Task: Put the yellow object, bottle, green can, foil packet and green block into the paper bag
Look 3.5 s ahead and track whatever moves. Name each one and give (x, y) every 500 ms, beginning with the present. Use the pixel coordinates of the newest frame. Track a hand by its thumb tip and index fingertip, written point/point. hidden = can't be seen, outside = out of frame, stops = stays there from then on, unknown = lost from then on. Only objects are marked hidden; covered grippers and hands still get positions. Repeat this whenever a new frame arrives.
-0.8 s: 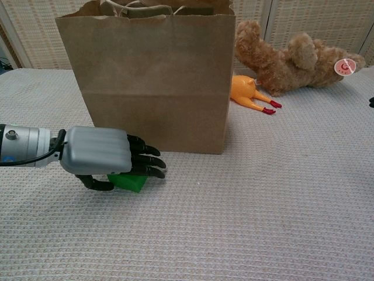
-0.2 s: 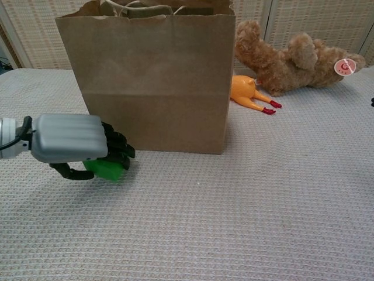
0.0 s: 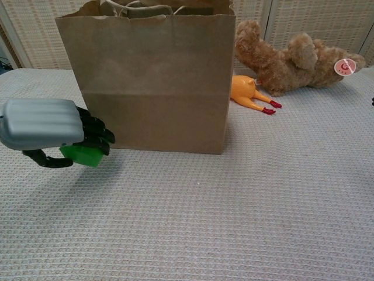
left robot hand: (72, 162)/(107, 154) outside outside outside (146, 14)/(151, 19) outside outside outside

